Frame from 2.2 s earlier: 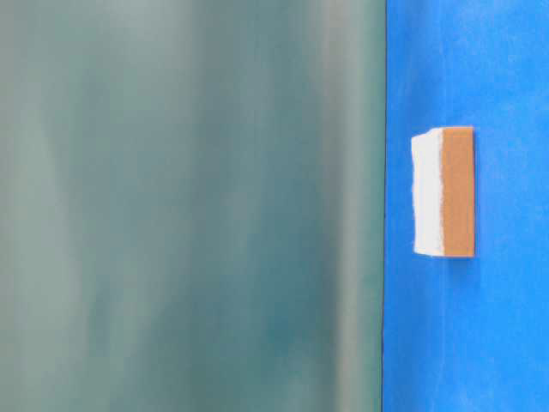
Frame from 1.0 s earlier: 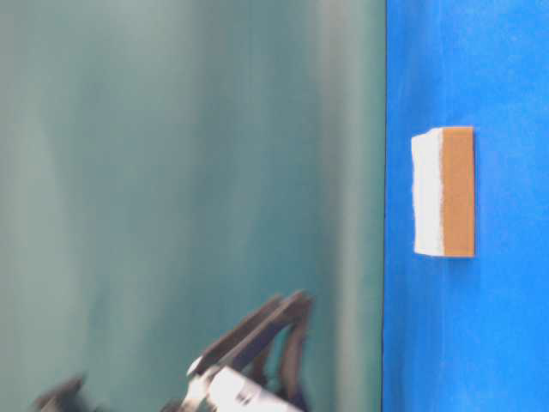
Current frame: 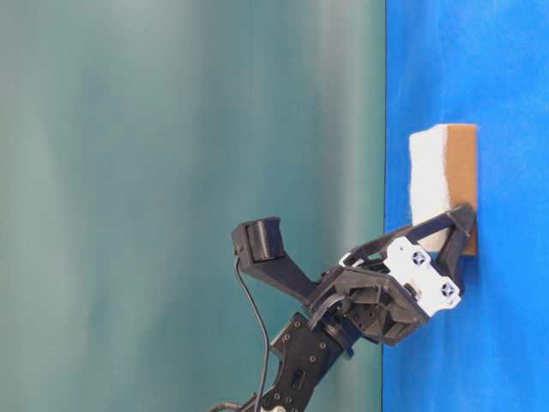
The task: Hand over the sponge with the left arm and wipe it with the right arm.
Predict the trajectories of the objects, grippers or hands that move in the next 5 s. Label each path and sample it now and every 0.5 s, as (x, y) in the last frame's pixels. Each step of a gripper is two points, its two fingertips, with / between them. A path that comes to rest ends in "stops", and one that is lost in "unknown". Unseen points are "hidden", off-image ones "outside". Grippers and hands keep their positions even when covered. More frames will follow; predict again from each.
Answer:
white and brown sponge: (444, 190) (419, 192) (384, 192) (351, 190) (349, 191) (349, 191) (351, 191) (353, 190) (356, 188) (350, 172) (427, 166)
left gripper: (473, 208)/(448, 210) (441, 214)/(423, 216) (401, 219)/(390, 219) (372, 222)/(363, 221) (371, 224)/(362, 222) (371, 224)/(362, 222) (368, 226)/(360, 225) (353, 238)/(346, 236) (337, 250)/(331, 248) (311, 291)/(300, 284) (294, 313)/(279, 303)
right gripper: outside outside outside outside (232, 67)/(225, 83) (281, 107)/(268, 120) (347, 160)/(327, 168) (355, 164)/(339, 167) (362, 168)/(351, 167) (358, 153)/(350, 151) (428, 146)/(417, 143)

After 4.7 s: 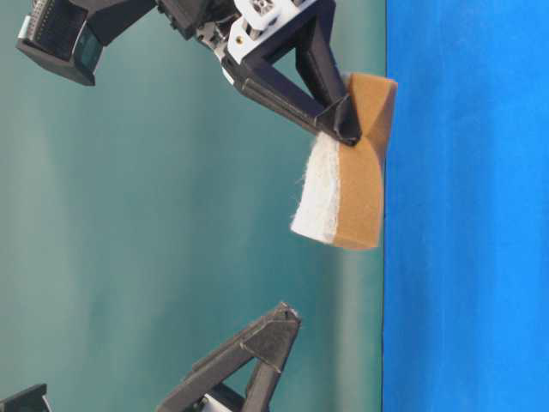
white and brown sponge: (346, 162) (480, 168) (513, 177) (458, 175) (456, 180) (545, 190) (481, 176) (449, 168) (529, 185) (533, 184) (507, 181)
right gripper: (354, 142)/(347, 141) (476, 148)/(463, 144) (517, 161)/(502, 158) (462, 162)/(452, 158) (462, 166)/(452, 161) (547, 170)/(544, 165) (484, 161)/(474, 157) (455, 155)/(445, 151) (532, 159)/(530, 155) (538, 163)/(528, 159) (513, 165)/(499, 161)

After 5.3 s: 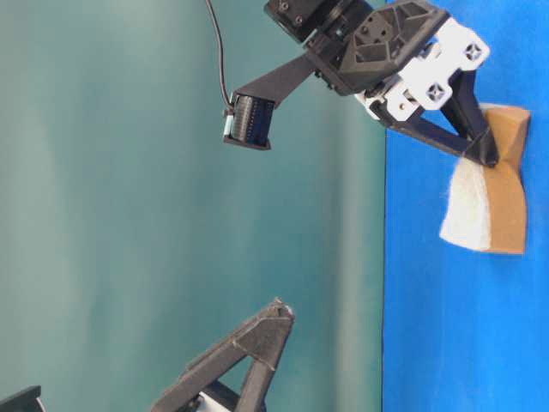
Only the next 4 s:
left gripper: (292, 312)/(277, 300) (292, 312)/(277, 300) (292, 312)/(277, 300) (286, 318)/(271, 306) (269, 333)/(255, 321) (252, 347)/(240, 336) outside outside outside
right gripper: (493, 166)/(481, 161) (482, 164)/(460, 161) (471, 162)/(438, 161) (437, 149)/(402, 152) (369, 120)/(343, 128) (301, 92)/(283, 105) outside outside outside

